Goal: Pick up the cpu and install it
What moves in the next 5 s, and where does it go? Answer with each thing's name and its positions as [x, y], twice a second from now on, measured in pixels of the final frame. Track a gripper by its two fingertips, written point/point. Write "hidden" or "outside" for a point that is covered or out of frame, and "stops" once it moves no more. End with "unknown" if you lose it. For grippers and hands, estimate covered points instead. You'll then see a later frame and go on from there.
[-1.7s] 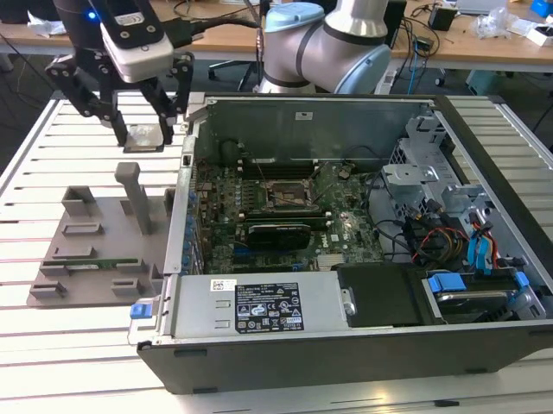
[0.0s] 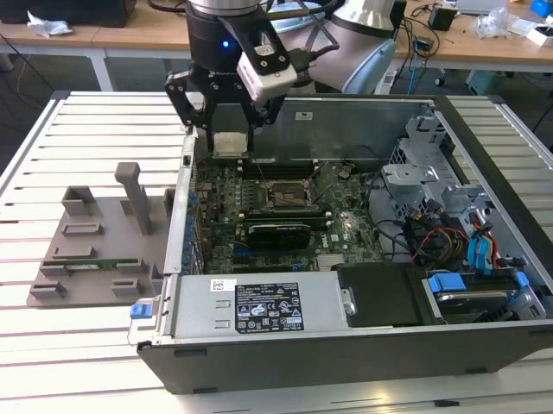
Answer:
silver square CPU: [230, 145] [239, 149] [249, 152] [258, 156] [269, 157] [281, 158] [290, 158] [295, 158] stops
gripper: [249, 150]/[216, 151] [263, 154]/[231, 155] [268, 157]/[237, 158] [274, 161]/[244, 161] [283, 161]/[254, 161] [297, 162]/[269, 162] [304, 161]/[277, 161] [309, 162]/[283, 162] stops

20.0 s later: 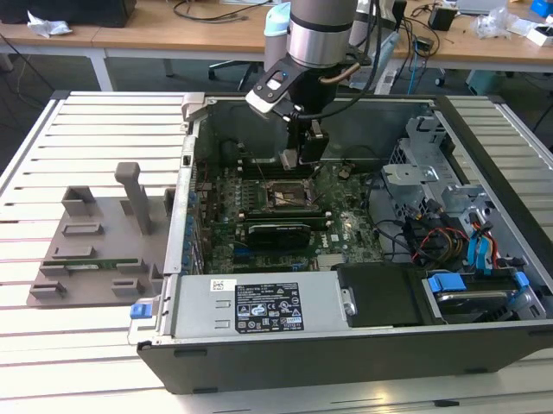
silver square CPU: [295, 159] [295, 159] [294, 161] [293, 164] [291, 168] [290, 174] [289, 178] [289, 181] [288, 186] stops
gripper: [300, 172]/[293, 154] [300, 172]/[294, 154] [299, 173]/[294, 155] [298, 177]/[294, 159] [296, 182]/[292, 164] [294, 187]/[290, 169] [293, 191]/[289, 173] [292, 194]/[289, 176] [291, 199]/[289, 181] stops

